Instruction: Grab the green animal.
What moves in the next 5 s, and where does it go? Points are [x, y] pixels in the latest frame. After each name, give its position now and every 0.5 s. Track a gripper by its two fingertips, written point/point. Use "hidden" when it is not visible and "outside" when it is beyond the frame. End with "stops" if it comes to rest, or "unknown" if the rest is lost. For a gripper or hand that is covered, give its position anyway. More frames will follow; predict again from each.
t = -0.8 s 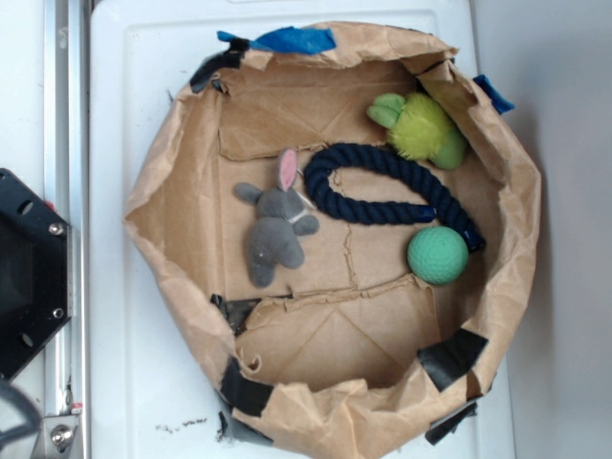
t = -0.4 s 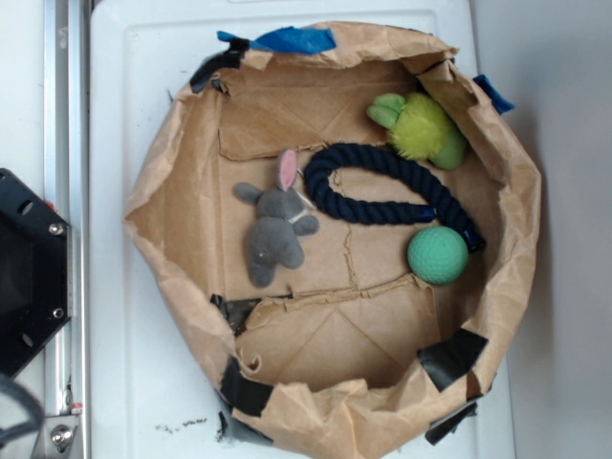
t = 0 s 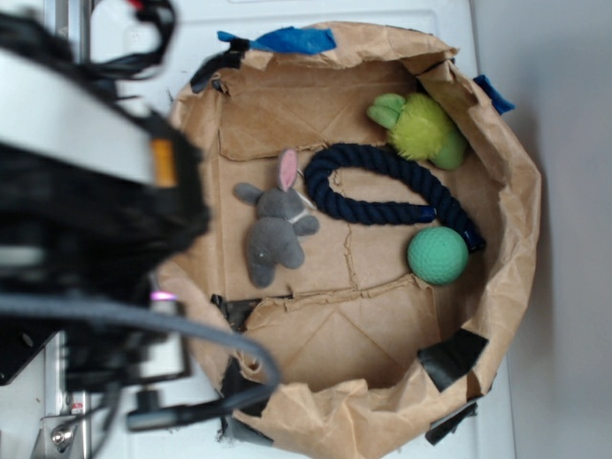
robot's right gripper: [162, 199]/[169, 341] [304, 171]/[315, 289] [315, 154]/[335, 259] [319, 153]/[340, 257] [390, 166]/[416, 253] [417, 148]/[446, 230] [388, 140]/[417, 225] [383, 115]/[419, 198] [394, 99]/[440, 172] [412, 119]/[458, 190] [424, 127]/[462, 190]

